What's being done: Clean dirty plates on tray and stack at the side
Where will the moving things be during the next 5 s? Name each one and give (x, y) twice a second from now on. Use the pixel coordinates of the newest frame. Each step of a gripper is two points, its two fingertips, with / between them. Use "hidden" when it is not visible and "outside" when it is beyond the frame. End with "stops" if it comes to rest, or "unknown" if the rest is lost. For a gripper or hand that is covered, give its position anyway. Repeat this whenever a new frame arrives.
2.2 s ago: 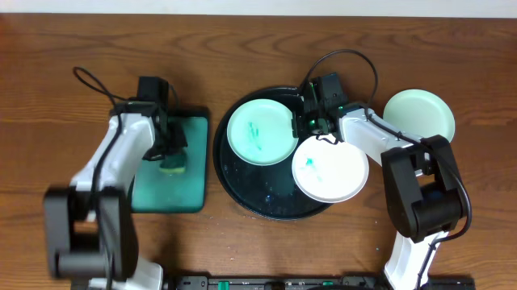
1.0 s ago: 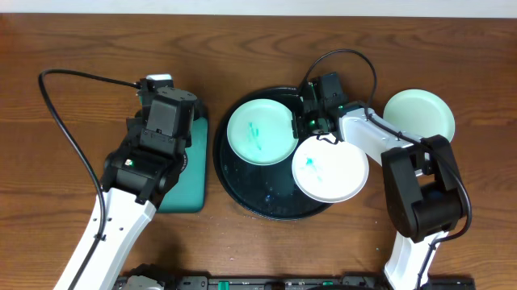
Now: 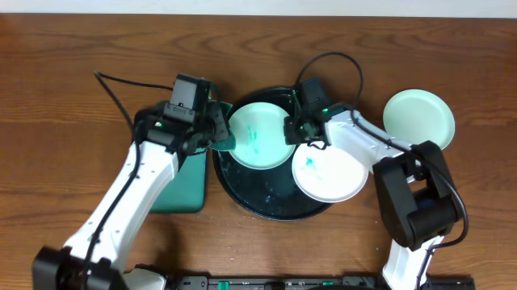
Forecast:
green and yellow sponge: (223, 129) (233, 136) (248, 147) (264, 159) (262, 145) (250, 147) (244, 168) (251, 169) (258, 160) (241, 154) (197, 158)
mint green plate: (260, 135) (255, 140) (254, 143) (254, 145) (253, 145) (247, 148) (241, 155) stops
white plate: (330, 168) (330, 166) (330, 165) (330, 163) (330, 164) (325, 166) (321, 166) stops
round black tray: (280, 153) (280, 154) (280, 154) (280, 155) (279, 155) (274, 158) (269, 163) stops
robot's left gripper: (218, 126)/(219, 125) (226, 133)/(228, 132) (242, 140)/(244, 140) (263, 153)/(264, 152) (257, 135)/(258, 134) (217, 137)/(218, 136) (236, 160)/(237, 160) (259, 154)/(261, 154) (257, 148)/(259, 147) (237, 145)/(238, 144) (183, 139)/(185, 139)
robot's right gripper: (293, 134)/(293, 134) (287, 141)/(287, 141) (287, 141)/(287, 141) (286, 142)/(286, 142) (286, 144)/(286, 144) (280, 147)/(280, 147) (274, 153)/(274, 153) stops

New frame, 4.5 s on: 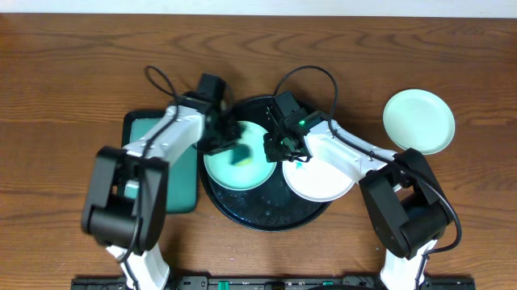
green and yellow sponge: (239, 154) (194, 158) (161, 162) (162, 167) stops
mint green plate: (240, 155) (240, 155) (240, 155) (240, 155) (241, 155) (241, 153) (241, 150) (251, 110) (284, 121) (297, 120) (295, 120)
robot's left gripper: (233, 144)/(234, 144) (179, 140)/(181, 139) (154, 153)/(156, 152) (148, 160)/(171, 149) (136, 160)/(165, 142) (143, 174)/(174, 155) (143, 177)/(174, 159) stops
robot's right gripper: (274, 154)/(274, 154) (274, 154)/(274, 154) (274, 154)/(274, 154) (274, 154)/(274, 154) (274, 154)/(274, 154) (291, 152)/(291, 152) (277, 153)/(277, 153) (280, 107)/(280, 107) (322, 121)/(322, 121) (335, 111)/(335, 111) (315, 106)/(315, 106)

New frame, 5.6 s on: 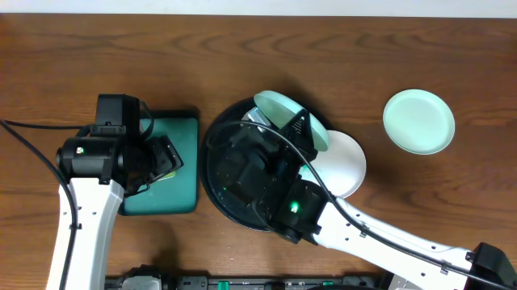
mint green plate: (292, 121) (282, 135) (273, 150) (287, 122) (357, 116) (421, 119) stops
robot's right gripper: (305, 113)/(305, 113) (308, 112)/(308, 112) (279, 129)/(279, 129) (318, 117)/(318, 117) (419, 113)/(419, 113) (452, 146)/(452, 146) (437, 126)/(442, 134) (388, 107)/(398, 111) (367, 135)/(375, 137) (361, 164)/(382, 173) (354, 162)/(373, 171)

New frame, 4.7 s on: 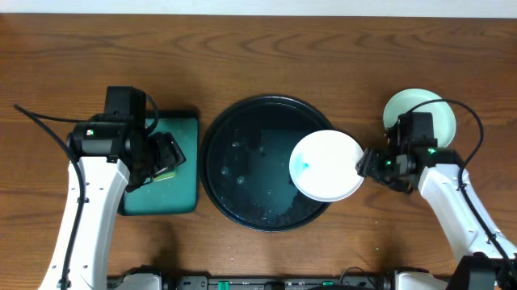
white plate: (327, 166) (327, 166) (327, 166) (315, 165) (303, 163) stops
robot's right gripper: (356, 165)/(377, 174) (354, 162)/(370, 170) (356, 152)/(364, 156) (348, 154)/(348, 154) (335, 152)/(347, 157) (328, 152)/(340, 156) (327, 154)/(340, 159) (337, 151)/(357, 157) (324, 152)/(343, 154) (321, 152)/(341, 154) (322, 157)/(341, 159)

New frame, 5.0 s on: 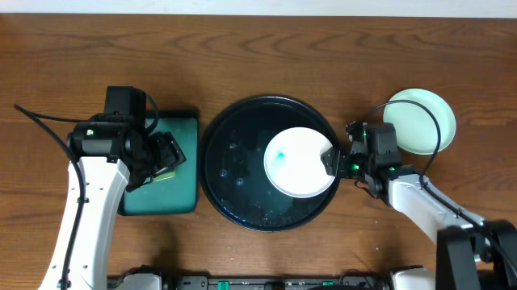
white plate: (301, 162) (301, 162) (301, 162) (301, 162) (299, 162) (297, 163) (293, 165) (285, 167) stops
robot's left gripper: (146, 176)/(176, 158) (146, 176)/(176, 158) (146, 176)/(176, 158) (146, 176)/(176, 158) (146, 176)/(176, 158) (146, 176)/(176, 158) (146, 176)/(176, 158) (146, 176)/(176, 158) (146, 176)/(176, 158) (143, 167)/(168, 153) (144, 158)/(160, 150)
robot's right gripper: (322, 157)/(341, 159) (323, 154)/(346, 154) (320, 158)/(342, 158) (320, 154)/(343, 153) (315, 157)/(337, 154) (311, 159)/(332, 157) (321, 163)/(325, 164) (317, 167)/(317, 167) stops

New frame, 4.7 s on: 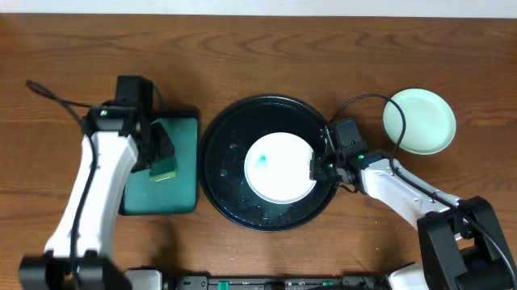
green and yellow sponge: (162, 168) (162, 168) (165, 161) (168, 153) (165, 107) hidden hidden hidden (226, 153) (236, 175) (273, 194)
white plate: (281, 168) (281, 168) (281, 168) (281, 168) (281, 168) (281, 168) (281, 168) (275, 169) (255, 175) stops
robot's left gripper: (143, 160)/(161, 151) (144, 158)/(159, 151) (159, 157)/(162, 155) (164, 141)/(166, 141) (158, 118)/(161, 118) (152, 116)/(155, 116) (152, 116)/(155, 115) (182, 129)/(184, 128) (225, 146)/(227, 146) (237, 168)/(239, 167) (278, 185)/(280, 184)
robot's right gripper: (314, 167)/(314, 167) (314, 167)/(314, 167) (314, 168)/(314, 168) (314, 168)/(314, 168) (314, 168)/(314, 168) (314, 168)/(314, 168) (314, 168)/(314, 168) (310, 170)/(310, 170) (289, 177)/(289, 177) stops

